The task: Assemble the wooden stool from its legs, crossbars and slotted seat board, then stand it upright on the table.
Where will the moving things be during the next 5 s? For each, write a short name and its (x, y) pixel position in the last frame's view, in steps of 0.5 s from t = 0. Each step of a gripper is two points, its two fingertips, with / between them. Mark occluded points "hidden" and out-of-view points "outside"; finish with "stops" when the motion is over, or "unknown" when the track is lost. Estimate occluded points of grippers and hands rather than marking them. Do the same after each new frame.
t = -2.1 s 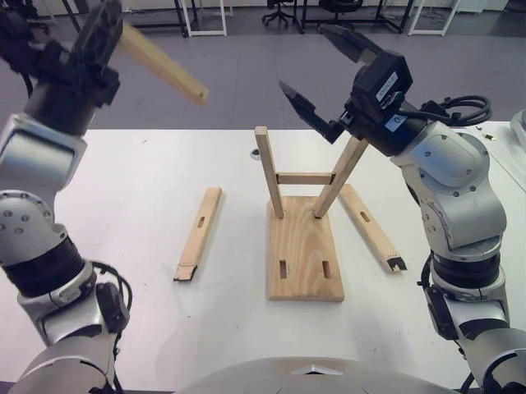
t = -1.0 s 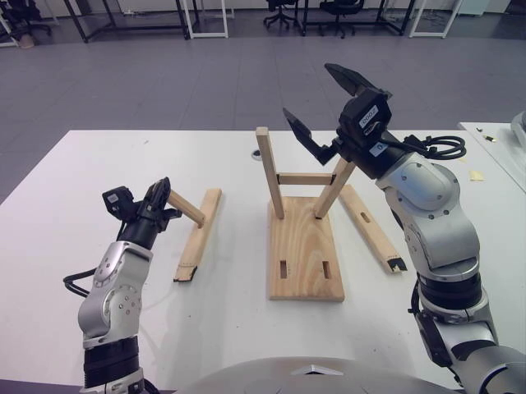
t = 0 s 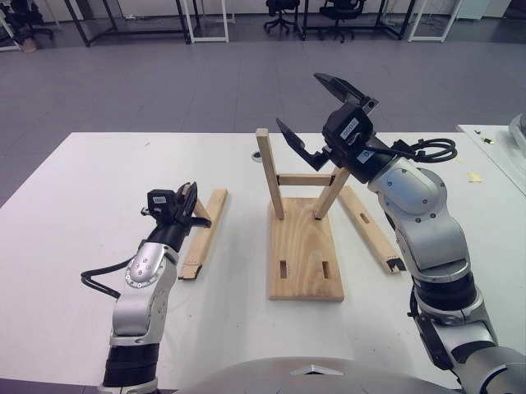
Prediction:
short wooden crossbar: (196, 206) (198, 206) (199, 207) (199, 207) (196, 206) (197, 206) (202, 182) (214, 122) (226, 62) (242, 37) (266, 76)
slotted wooden leg: (204, 233) (205, 234) (206, 234) (206, 234) (205, 232) (206, 232) (215, 211) (238, 157) (261, 103) (274, 82) (298, 111)
left gripper: (185, 184)/(195, 182) (186, 185)/(196, 183) (187, 186)/(198, 184) (185, 194)/(200, 192) (182, 215)/(207, 216) (187, 234)/(213, 239) (198, 220)/(216, 227) (212, 172)/(233, 183) (226, 124)/(250, 140) (233, 105)/(259, 128) (220, 110)/(248, 134)
right gripper: (276, 118)/(314, 74) (276, 121)/(313, 77) (276, 123)/(313, 80) (275, 125)/(311, 82) (274, 125)/(310, 83) (274, 127)/(310, 85) (277, 111)/(310, 75) (288, 67)/(315, 43) (299, 23)/(320, 12) (317, 4)/(336, 2) (337, 39)/(357, 39)

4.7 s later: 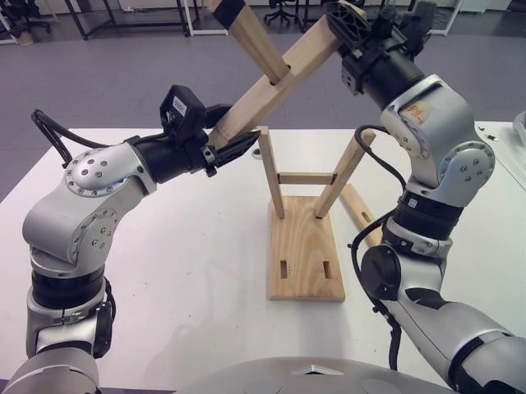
short wooden crossbar: (250, 36) (276, 103) (303, 169) (325, 224) (329, 231) (334, 239) (344, 233) (349, 231) (338, 231) (313, 229) (313, 229)
slotted wooden leg: (278, 82) (311, 130) (344, 179) (371, 218) (376, 222) (381, 226) (387, 218) (391, 213) (383, 214) (362, 218) (362, 218)
slotted wooden leg: (371, 227) (371, 228) (371, 228) (371, 228) (370, 229) (369, 229) (369, 229) (370, 228) (366, 227) (358, 222) (366, 204)
wooden seat board with two legs: (306, 224) (306, 224) (306, 225) (307, 225) (311, 223) (314, 221) (317, 217) (318, 215) (314, 214) (305, 210) (305, 210)
left gripper: (233, 106)/(261, 131) (211, 113)/(240, 135) (188, 121)/(219, 139) (171, 127)/(204, 143) (177, 131)/(210, 148) (183, 135)/(216, 153) (181, 131)/(214, 150) (183, 129)/(216, 148) (194, 128)/(225, 146) (199, 130)/(230, 148) (197, 111)/(228, 128)
right gripper: (325, 4)/(345, 3) (345, 62)/(365, 62) (364, 119)/(385, 122) (381, 167)/(402, 171) (385, 176)/(408, 181) (390, 186)/(413, 190) (404, 154)/(429, 158) (451, 64)/(481, 66) (365, 235)/(391, 218) (354, 237)/(378, 222) (365, 224)/(385, 211)

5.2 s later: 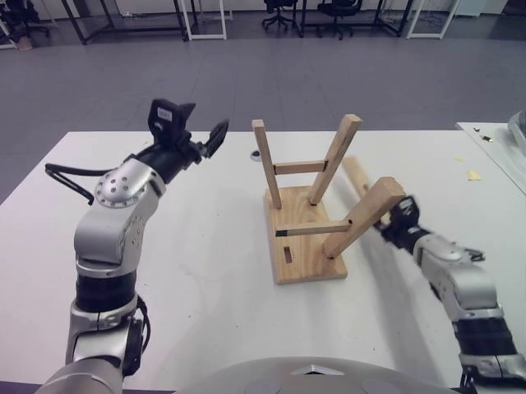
short wooden crossbar: (313, 229) (314, 229) (315, 229) (314, 229) (313, 229) (295, 217) (276, 205) (274, 204) (275, 200) (283, 198) (290, 197)
slotted wooden leg: (362, 218) (365, 218) (366, 218) (365, 218) (363, 218) (342, 209) (321, 200) (317, 200) (318, 199) (325, 197) (332, 196)
slotted wooden leg: (369, 196) (368, 23) (318, 9) (276, 36) (213, 76) (212, 137) (212, 198) (219, 194) (232, 190) (243, 186) (251, 185)
wooden seat board with two legs: (305, 210) (306, 210) (307, 210) (306, 210) (305, 210) (293, 202) (281, 193) (280, 193) (281, 193) (287, 191) (293, 189)
left gripper: (196, 103)/(228, 120) (247, 3)/(275, 2) (248, 0)/(272, 0) (202, 0)/(221, 0) (134, 0)/(149, 0) (154, 82)/(167, 81) (174, 164)/(185, 162) (189, 161)/(202, 157) (207, 156)/(224, 152) (223, 153)/(240, 148) (231, 148)/(251, 145)
right gripper: (369, 218)/(388, 207) (359, 61)/(392, 37) (317, 51)/(351, 17) (345, 116)/(372, 84) (390, 212)/(408, 180) (345, 236)/(358, 208) (299, 261)/(309, 236) (296, 256)/(308, 230) (322, 210)/(345, 186) (289, 171)/(314, 143) (258, 147)/(286, 119)

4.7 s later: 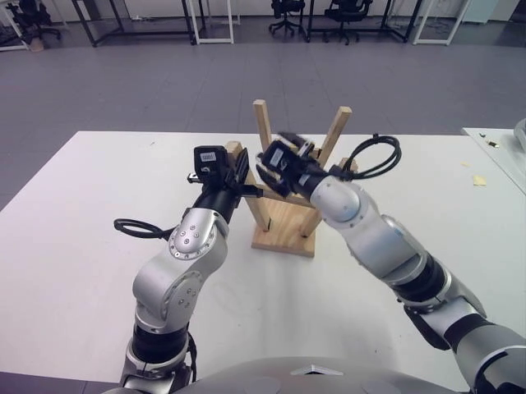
short wooden crossbar: (287, 198) (292, 197) (297, 196) (298, 197) (304, 196) (300, 199) (298, 195) (298, 194) (292, 192) (258, 196) (225, 200)
slotted wooden leg: (330, 197) (333, 196) (336, 195) (340, 195) (347, 194) (342, 195) (340, 190) (340, 190) (339, 188) (335, 194) (331, 201)
slotted wooden leg: (248, 185) (253, 185) (256, 185) (258, 185) (265, 185) (262, 189) (258, 185) (258, 184) (257, 186) (246, 210) (235, 234)
wooden seat board with two legs: (291, 190) (294, 188) (296, 187) (296, 188) (301, 187) (298, 189) (295, 185) (296, 184) (293, 184) (279, 200) (265, 216)
left gripper: (229, 153)/(246, 148) (233, 145)/(255, 144) (219, 110)/(252, 113) (256, 88)/(284, 93) (268, 84)/(298, 92) (259, 88)/(288, 98) (214, 23)/(247, 24) (200, 22)/(235, 19) (197, 38)/(233, 37) (168, 114)/(203, 112) (138, 190)/(173, 188)
right gripper: (256, 165)/(278, 133) (259, 134)/(291, 110) (268, 82)/(309, 64) (317, 117)/(348, 102) (311, 113)/(341, 97) (330, 127)/(359, 111) (340, 100)/(371, 84) (275, 159)/(302, 132) (278, 122)/(313, 97) (293, 61)/(339, 48) (308, 0)/(366, 0)

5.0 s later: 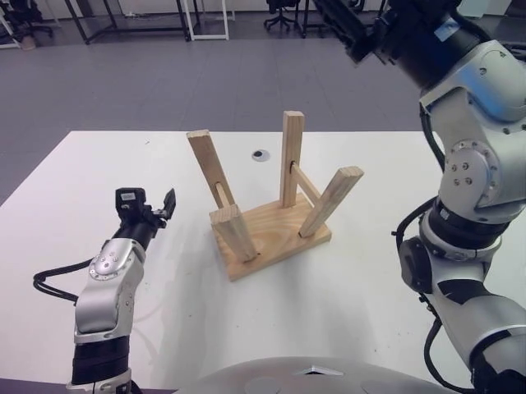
short wooden crossbar: (225, 200) (225, 201) (232, 191) (238, 180) (240, 188) (242, 201) (242, 213) (234, 218) (227, 223) (216, 227) (200, 227)
slotted wooden leg: (331, 201) (330, 201) (332, 195) (335, 189) (332, 189) (328, 190) (326, 195) (331, 216) (336, 238) (326, 251) (294, 252)
slotted wooden leg: (235, 234) (235, 233) (232, 213) (229, 194) (232, 189) (235, 189) (237, 193) (231, 212) (225, 231) (213, 244) (194, 246)
wooden seat board with two legs: (265, 216) (265, 217) (273, 216) (280, 214) (282, 223) (282, 235) (282, 240) (284, 223) (286, 205) (275, 194) (247, 193)
left gripper: (138, 190)/(173, 188) (187, 233)/(216, 241) (191, 234)/(217, 244) (195, 235)/(218, 247) (203, 237)/(222, 253) (212, 240)/(227, 259) (218, 238)/(230, 256) (213, 210)/(225, 218) (208, 183)/(220, 180) (193, 168)/(199, 158) (161, 172)/(154, 162)
right gripper: (308, 0)/(366, 0) (322, 216)/(342, 199) (333, 232)/(350, 212) (343, 249)/(359, 226) (342, 257)/(356, 233) (338, 262)/(351, 240) (337, 259)/(349, 239) (348, 221)/(360, 211) (360, 184)/(371, 183) (375, 162)/(389, 161) (397, 164)/(416, 147)

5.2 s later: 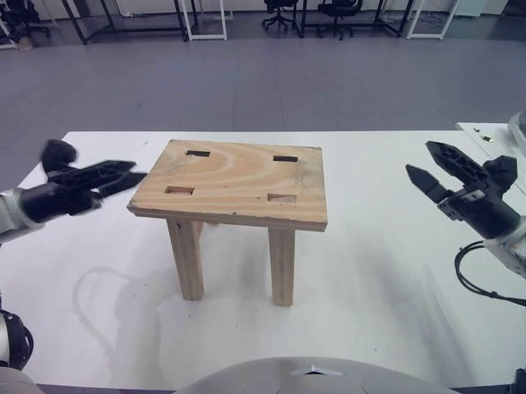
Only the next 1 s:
left gripper: (148, 174)/(136, 163) (82, 163)/(119, 158) (66, 165)/(110, 157)
right gripper: (406, 165)/(427, 142) (399, 151)/(431, 147) (398, 141)/(437, 143)

